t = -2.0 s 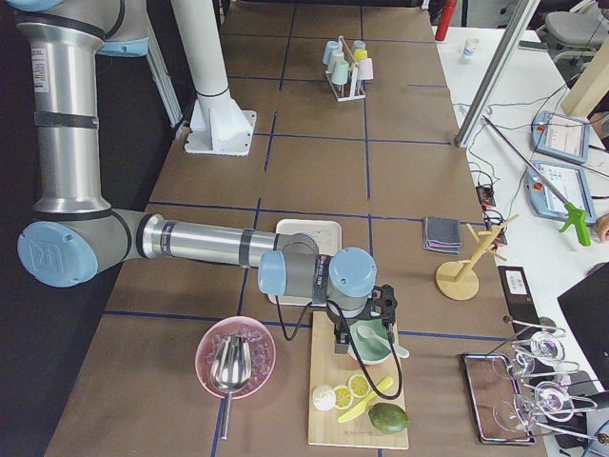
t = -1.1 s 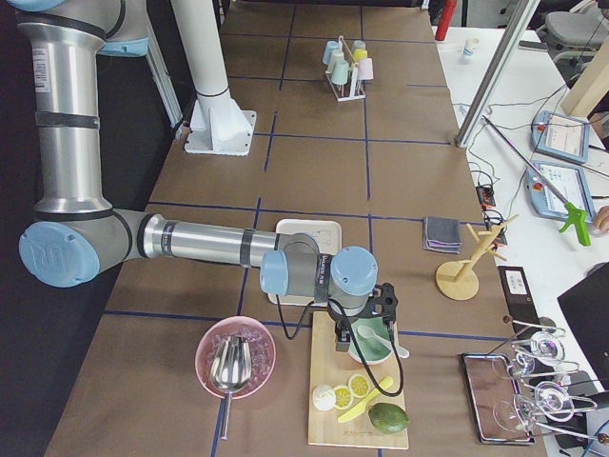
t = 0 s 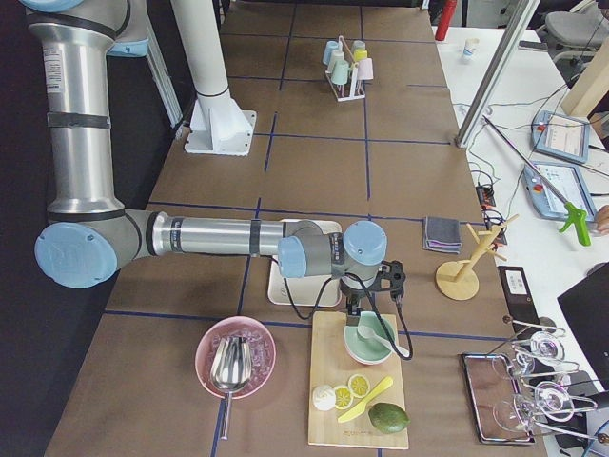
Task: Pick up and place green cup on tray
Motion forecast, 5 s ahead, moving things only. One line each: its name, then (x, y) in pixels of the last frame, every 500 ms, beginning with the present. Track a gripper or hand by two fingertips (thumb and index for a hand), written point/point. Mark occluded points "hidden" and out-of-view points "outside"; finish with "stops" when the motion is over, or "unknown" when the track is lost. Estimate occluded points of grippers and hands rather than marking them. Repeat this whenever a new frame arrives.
cream rectangular tray: (307, 262) (307, 262) (307, 262) (308, 262) (309, 261) (310, 261) (314, 251) (323, 221) (331, 189) (336, 154) (335, 132)
human hand: (595, 225)/(599, 233) (595, 223)/(599, 232) (595, 222)/(599, 231) (595, 220)/(599, 229) (594, 217)/(599, 226) (593, 214)/(599, 224) stops
robot's right gripper: (351, 286)/(351, 318) (330, 282)/(327, 312) (314, 280)/(311, 307) (305, 284)/(302, 311) (301, 290)/(297, 314) (297, 297)/(295, 309) (298, 297)/(298, 299) (307, 270)/(307, 271) (324, 219)/(324, 220) (334, 177)/(334, 178) (322, 154)/(322, 155)

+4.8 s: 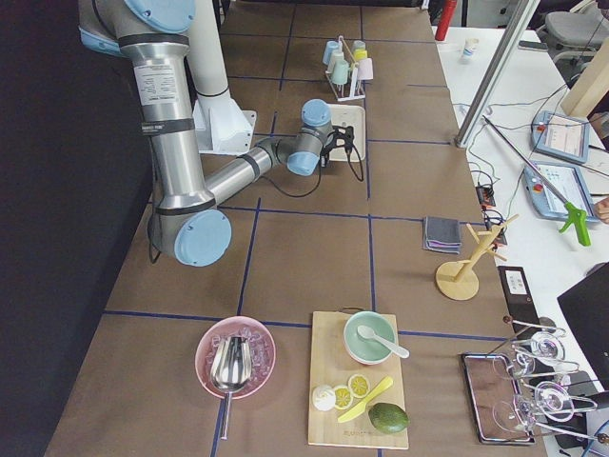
cream rectangular tray: (339, 132) (328, 132) (317, 131) stops
robot's left gripper: outside outside outside outside outside outside outside outside/(334, 10) (339, 21)/(322, 31) (335, 39)/(319, 41) (336, 50)/(324, 45)
robot's right gripper: (328, 161)/(328, 162) (312, 150)/(312, 151) (306, 152)/(306, 153) (311, 141)/(310, 155) (325, 137)/(321, 157) (334, 149)/(331, 169) (340, 171)/(340, 193) (343, 189)/(345, 211) (343, 194)/(346, 216) stops

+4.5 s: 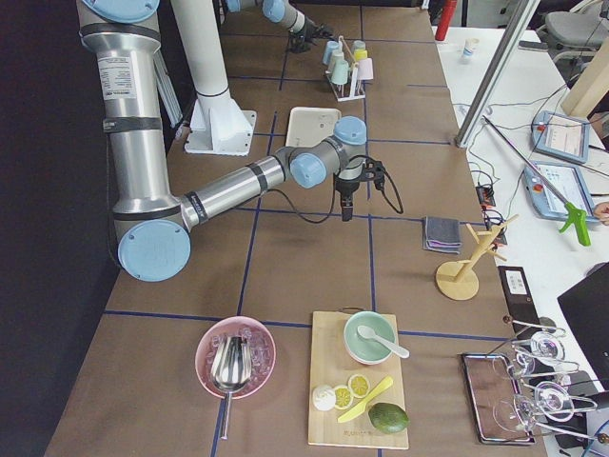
robot's left gripper: (335, 39)/(320, 41) (336, 51)/(324, 46) (337, 66)/(327, 57) (340, 71)/(329, 61) (343, 72)/(333, 62) (345, 73)/(334, 63) (346, 73)/(335, 63) (346, 75)/(336, 65) (347, 74)/(336, 65) (347, 73)/(339, 66) (349, 70)/(341, 63)

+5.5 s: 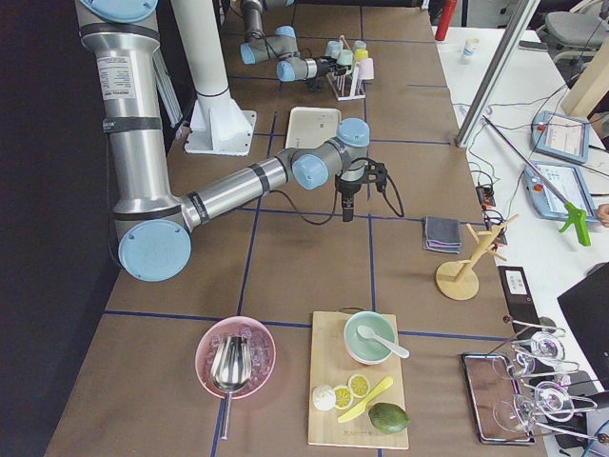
pale green cup: (344, 61) (344, 53) (344, 39) (344, 23) (339, 30) (334, 40) (334, 57) (335, 75) (337, 93) (330, 106) (327, 110)
robot's left gripper: (351, 65)/(343, 59) (350, 56)/(342, 51) (349, 46)/(341, 41) (351, 23)/(342, 23) (345, 23)/(334, 32) (340, 35)/(329, 48) (338, 58)/(328, 68) (341, 77)/(331, 84) (345, 96)/(335, 102) (337, 107)/(328, 112) (332, 110)/(323, 115)

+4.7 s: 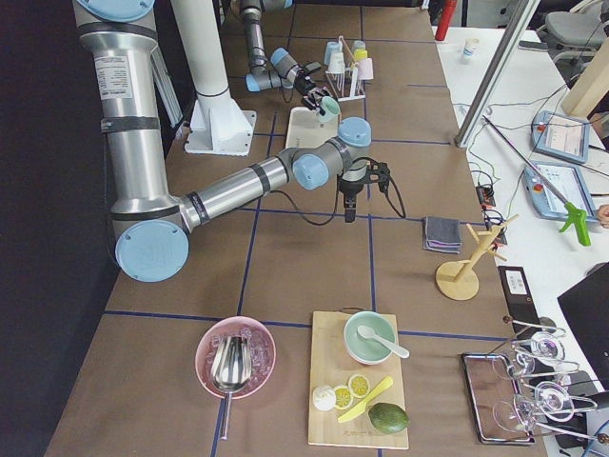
pale green cup: (327, 109) (327, 111) (326, 112) (327, 117) (327, 124) stops
robot's left gripper: (334, 108)/(324, 114) (332, 110)/(323, 116) (332, 111)/(323, 117) (332, 112)/(322, 118) (333, 110)/(321, 118) (333, 106)/(319, 115) (340, 91)/(325, 100) (365, 69)/(351, 79) (385, 37)/(375, 44) (381, 3)/(375, 7) outside

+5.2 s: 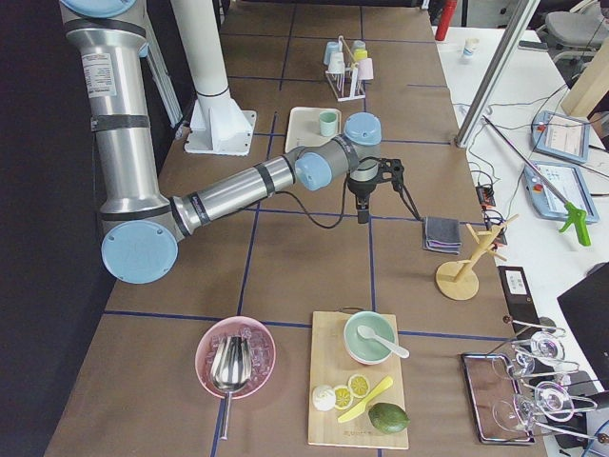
robot's right gripper: (361, 202)/(364, 228) (351, 236)/(356, 265) (329, 271)/(333, 303) (324, 288)/(327, 322) (329, 288)/(333, 323) stops

